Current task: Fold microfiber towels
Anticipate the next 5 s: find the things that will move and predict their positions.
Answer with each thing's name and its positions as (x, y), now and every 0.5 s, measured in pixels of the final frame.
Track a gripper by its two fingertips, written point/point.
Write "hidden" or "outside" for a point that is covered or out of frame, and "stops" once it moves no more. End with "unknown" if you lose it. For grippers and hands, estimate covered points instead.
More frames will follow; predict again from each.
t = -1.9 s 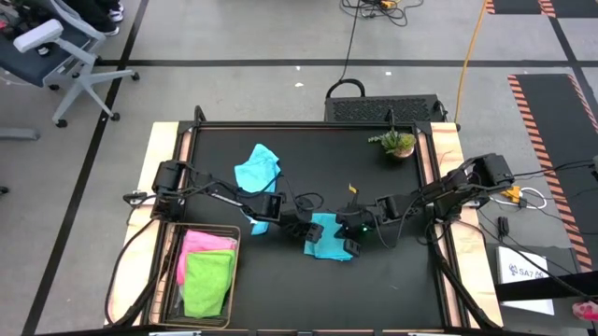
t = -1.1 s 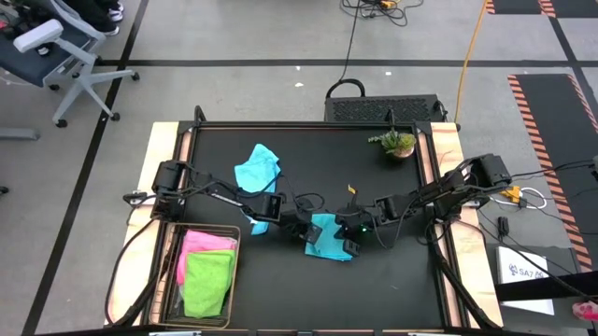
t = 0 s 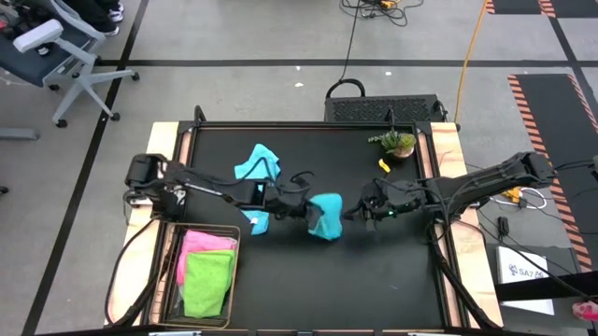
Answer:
folded teal towel: (325, 217) (299, 202) (263, 218) (247, 239) (230, 259) (214, 280) (211, 283) (209, 283) (208, 279) (207, 274) (202, 274)
robot's left gripper: (324, 214)/(324, 214) (296, 197)/(296, 197) (257, 213)/(257, 213) (236, 237)/(236, 237) (216, 264)/(216, 264) (193, 284)/(193, 284) (186, 283)/(186, 283) (212, 253)/(212, 253) (186, 268)/(186, 268) (181, 278)/(184, 279) (171, 266)/(182, 270)

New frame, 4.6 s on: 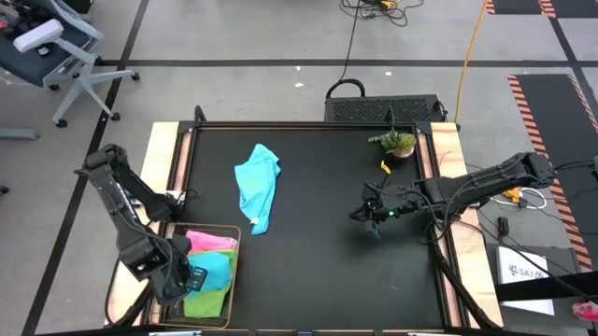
robot's left gripper: (177, 279)/(183, 281) (179, 260)/(190, 263) (205, 219)/(215, 222) (210, 192)/(219, 194) (213, 239)/(221, 244) (196, 267)/(206, 272) (205, 266)/(216, 270) (222, 236)/(232, 240) (220, 198)/(230, 201) (208, 174)/(218, 177) (204, 163)/(214, 165)
robot's right gripper: (349, 217)/(349, 217) (345, 217)/(345, 217) (317, 218)/(317, 218) (293, 220)/(293, 220) (297, 214)/(297, 214) (305, 214)/(305, 214) (307, 213)/(307, 213) (307, 213)/(307, 213) (300, 211)/(300, 211) (294, 203)/(294, 203) (281, 192)/(281, 192)

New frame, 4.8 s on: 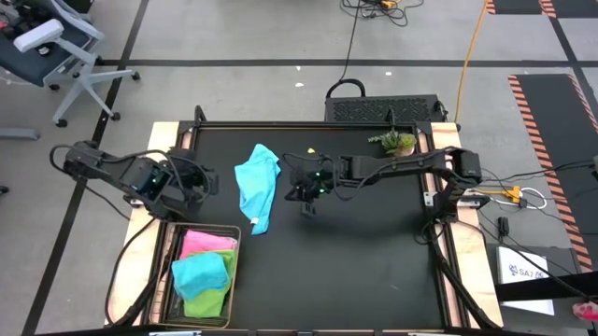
robot's right gripper: (285, 198)/(285, 198) (288, 186)/(288, 186) (302, 193)/(302, 193) (302, 193)/(302, 193) (302, 192)/(302, 192) (302, 192)/(302, 192) (300, 191)/(300, 191) (300, 191)/(300, 191) (290, 187)/(290, 187) (285, 203)/(285, 203) (266, 215)/(266, 215)

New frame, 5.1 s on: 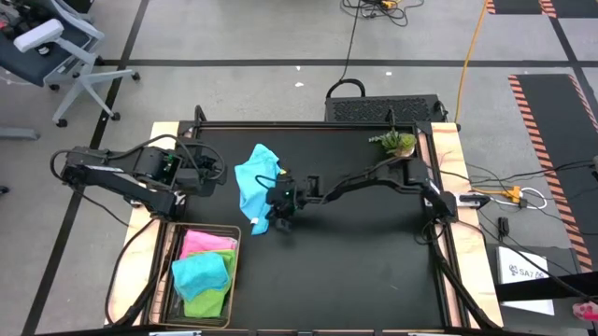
light blue towel with tag: (257, 186) (261, 188) (265, 191) (284, 198) (311, 205) (318, 205) stops
robot's right gripper: (265, 218)/(265, 218) (266, 214)/(266, 214) (280, 217)/(280, 217) (321, 227)/(321, 227) (334, 207)/(334, 207) (327, 200)/(327, 200) (312, 147)/(312, 147) (325, 118)/(325, 118) (326, 196)/(326, 196) (343, 231)/(343, 231) (352, 227)/(352, 227)

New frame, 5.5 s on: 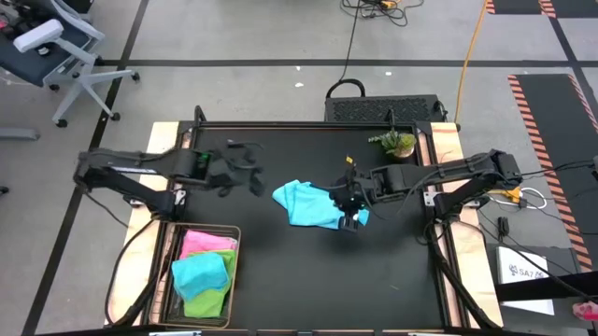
robot's left gripper: (254, 160)/(263, 166) (293, 172)/(299, 179) (295, 176)/(301, 182) (298, 178)/(304, 185) (295, 176)/(304, 184) (297, 191)/(305, 197) (301, 190)/(304, 192) (300, 190)/(303, 194) (297, 185)/(304, 194) (299, 179)/(306, 186) (295, 185)/(302, 192)

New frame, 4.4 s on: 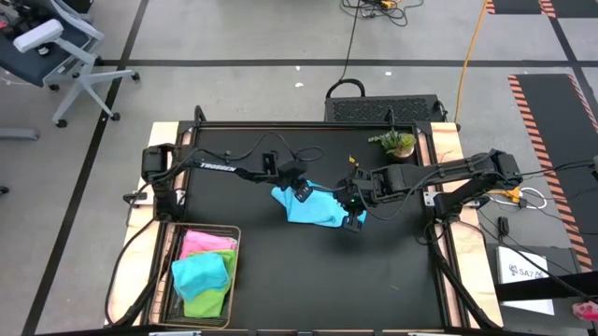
light blue towel with tag: (316, 204) (317, 204) (318, 204) (315, 199) (314, 199) (314, 199) (314, 198) (314, 198) (312, 194) (308, 160) (311, 142)
robot's left gripper: (299, 177)/(306, 185) (295, 185)/(302, 192) (300, 190)/(301, 191) (302, 174)/(302, 174) (296, 179)/(296, 179) (296, 179)/(296, 179) (296, 179)/(296, 179) (296, 179)/(296, 179) (297, 177)/(297, 178) (279, 130)/(279, 130) (268, 110)/(268, 110)
robot's right gripper: (341, 206)/(341, 206) (341, 206)/(341, 206) (341, 206)/(341, 206) (348, 209)/(348, 209) (357, 213)/(358, 210) (356, 216)/(360, 206) (355, 209)/(359, 201) (356, 199)/(356, 198) (346, 191)/(346, 191) (359, 155)/(359, 155) (354, 126)/(354, 126)

